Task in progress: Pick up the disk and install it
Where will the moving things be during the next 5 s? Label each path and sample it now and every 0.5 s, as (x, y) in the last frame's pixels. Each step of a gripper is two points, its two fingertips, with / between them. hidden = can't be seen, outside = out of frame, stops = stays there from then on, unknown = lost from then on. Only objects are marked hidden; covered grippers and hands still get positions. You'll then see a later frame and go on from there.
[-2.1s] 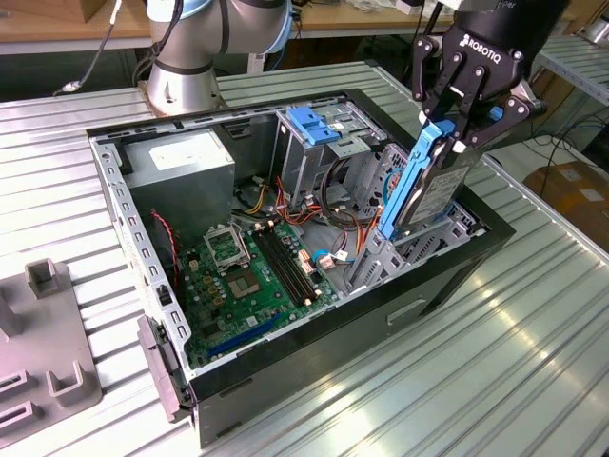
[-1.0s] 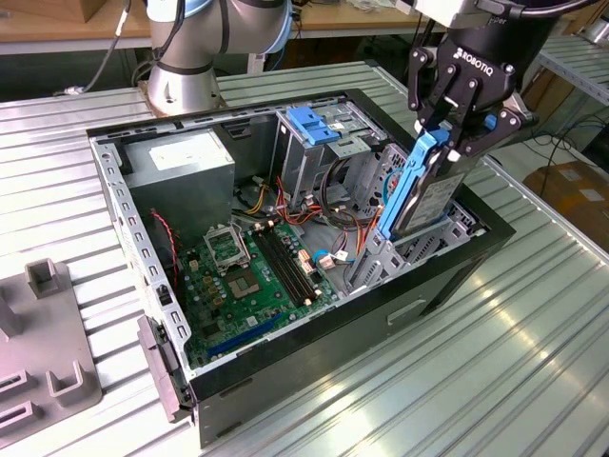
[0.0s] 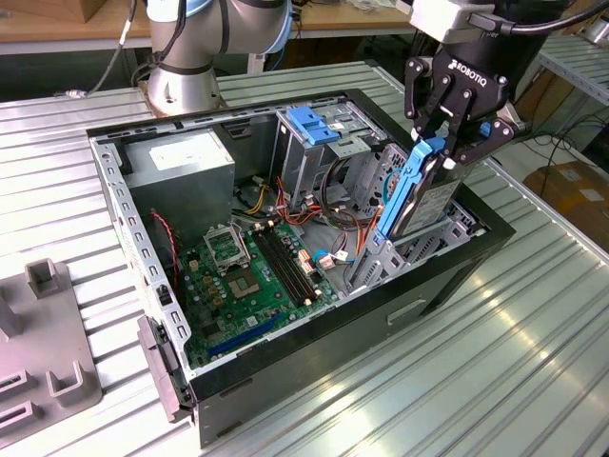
hard disk in blue caddy: (427, 193) (426, 196) (424, 199) (422, 203) (421, 206) (419, 209) (418, 211) (416, 214) (415, 217) (414, 220) (412, 223)
gripper: (419, 162)/(435, 177) (417, 166)/(433, 181) (415, 169)/(431, 184) (413, 172)/(429, 187) (412, 175)/(428, 190) (410, 179)/(426, 194) (409, 181)/(424, 196) (407, 184)/(422, 199) (404, 190)/(419, 205) (403, 193)/(417, 208) (401, 196)/(415, 211)

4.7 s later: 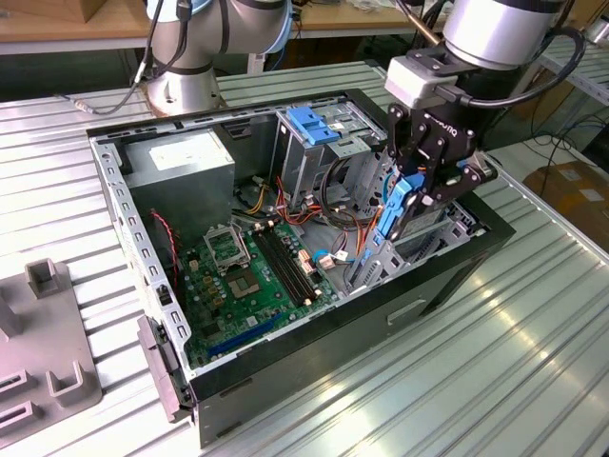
hard disk in blue caddy: (413, 221) (412, 224) (410, 226) (409, 228) (403, 240) (397, 251) stops
gripper: (402, 194)/(417, 209) (400, 197)/(415, 212) (399, 200)/(413, 215) (397, 203)/(411, 218) (397, 204)/(411, 219) (394, 200)/(415, 222) (396, 203)/(412, 220) (403, 211)/(404, 212) (404, 212)/(404, 212) (404, 212)/(404, 212) (422, 205)/(422, 205)

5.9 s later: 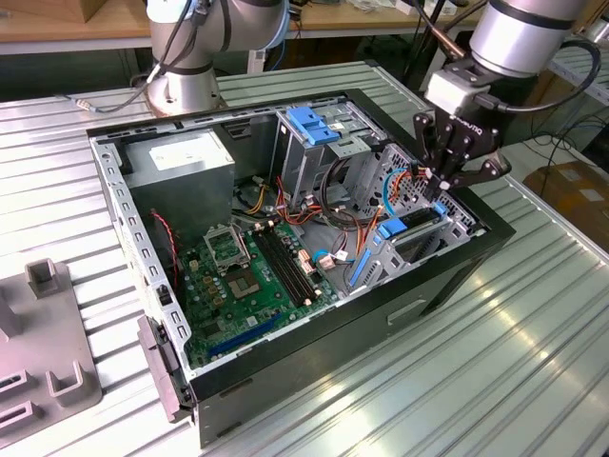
gripper: (432, 192)/(433, 192) (428, 181)/(428, 181) (431, 180)/(431, 180) (436, 174)/(436, 174) (437, 173)/(438, 173) (438, 172)/(438, 172) (437, 165)/(437, 165) (438, 164)/(438, 164) (434, 161)/(444, 165) (433, 159)/(448, 165) (434, 159)/(450, 163)

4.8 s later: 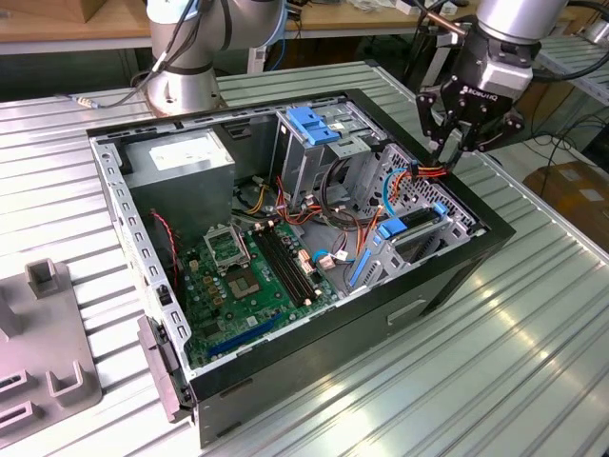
gripper: (434, 159)/(449, 164) (435, 159)/(451, 163) (436, 160)/(451, 163) (436, 160)/(451, 162) (439, 159)/(454, 161) (439, 162)/(453, 164) (440, 165)/(455, 166) (443, 165)/(452, 166) (447, 163)/(451, 164) stops

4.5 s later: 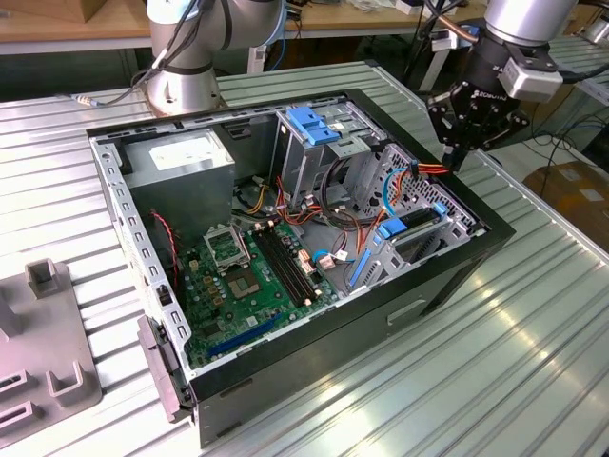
black power connector with coloured wires: (448, 169) (446, 170) (444, 171) (442, 173) (440, 174) (439, 176) (438, 178) (436, 179) (435, 180) (432, 182) (428, 184)
gripper: (447, 162)/(452, 163) (447, 163)/(452, 163) (441, 166)/(446, 166) (439, 167)/(444, 168) (439, 168)/(444, 169) (439, 169)/(444, 171) (438, 171)/(443, 173) (436, 173)/(441, 175) (436, 174)/(440, 176) (434, 175)/(438, 177) (430, 177)/(434, 180)

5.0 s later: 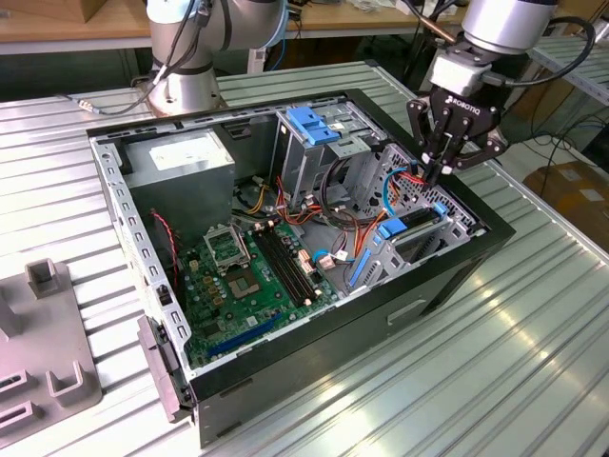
black power connector with coloured wires: (428, 184) (426, 185) (423, 186) (425, 190) (424, 192) (422, 195) (422, 198) (423, 201) (423, 204) (422, 207) (422, 209)
gripper: (430, 177)/(434, 180) (429, 179)/(432, 181) (426, 177)/(429, 180) (430, 184)/(434, 187) (429, 185)/(433, 188) (429, 186)/(432, 189) (427, 189)/(430, 192) (430, 193)/(433, 196) (429, 198)/(433, 201) stops

